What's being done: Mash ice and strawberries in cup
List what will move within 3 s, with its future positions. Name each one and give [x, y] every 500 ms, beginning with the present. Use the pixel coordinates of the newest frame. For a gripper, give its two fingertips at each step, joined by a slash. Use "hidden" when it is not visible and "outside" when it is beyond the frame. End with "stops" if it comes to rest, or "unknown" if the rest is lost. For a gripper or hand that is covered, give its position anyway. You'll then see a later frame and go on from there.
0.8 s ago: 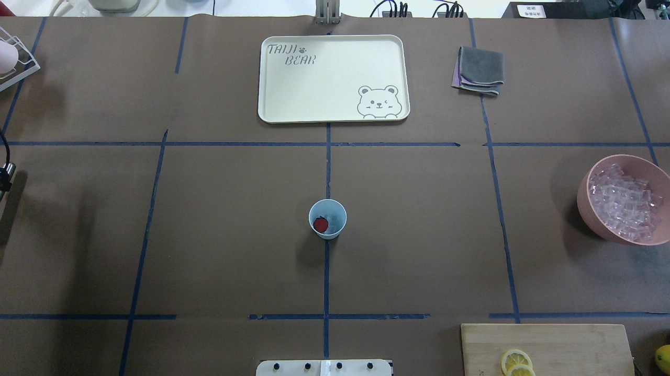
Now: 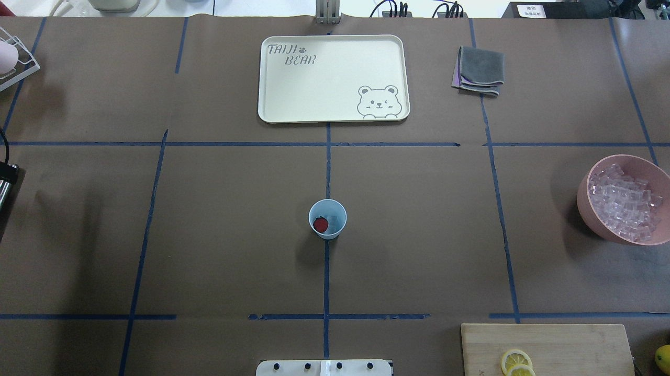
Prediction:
robot's left gripper: outside/[21, 185] outside outside outside outside stops

